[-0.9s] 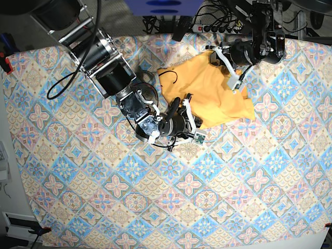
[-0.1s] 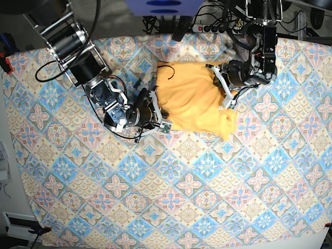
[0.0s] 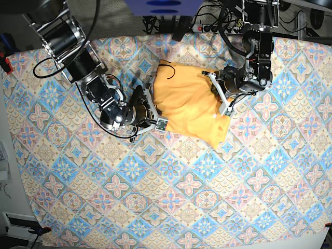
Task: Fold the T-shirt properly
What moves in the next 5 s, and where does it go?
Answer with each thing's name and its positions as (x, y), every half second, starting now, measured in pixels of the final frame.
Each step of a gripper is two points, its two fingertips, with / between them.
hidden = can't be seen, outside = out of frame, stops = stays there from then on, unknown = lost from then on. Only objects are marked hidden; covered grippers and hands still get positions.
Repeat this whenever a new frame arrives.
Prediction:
yellow T-shirt: (191, 101) (173, 103) (171, 102) (172, 103) (165, 107) (158, 111) (144, 116) (125, 120) (124, 121) (120, 126) (105, 141)
robot's left gripper: (216, 87)/(216, 87) (215, 117)/(215, 117) (214, 138)/(214, 138) (253, 97)/(253, 97) (263, 78)/(263, 78) (257, 74)/(257, 74) (257, 74)/(257, 75) (257, 76)/(257, 76) stops
robot's right gripper: (149, 110)/(149, 111) (127, 97)/(127, 98) (121, 98)/(121, 98) (173, 104)/(173, 105) (194, 87)/(193, 87) (194, 94)/(194, 95) (158, 122)/(157, 122) (158, 123)/(157, 123) (162, 88)/(162, 89) (141, 98)/(141, 99) (120, 119)/(120, 119)

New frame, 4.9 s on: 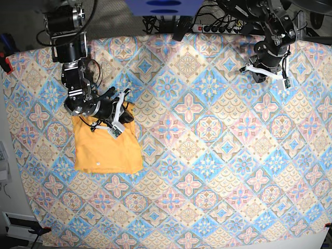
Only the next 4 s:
yellow T-shirt: (106, 140) (101, 144) (95, 148) (91, 150) stops
robot's left gripper: (257, 77)/(257, 77) (256, 77)/(256, 77) (257, 72)/(256, 72) (261, 46)/(261, 46) (263, 19)/(263, 19) outside outside (222, 0)/(222, 0) (220, 5)/(220, 5)
robot's right gripper: (124, 115)/(124, 115) (108, 128)/(108, 128) (112, 106)/(112, 107) (90, 57)/(90, 58) (86, 18)/(85, 18) outside outside (135, 2)/(135, 2) (147, 6)/(147, 6)

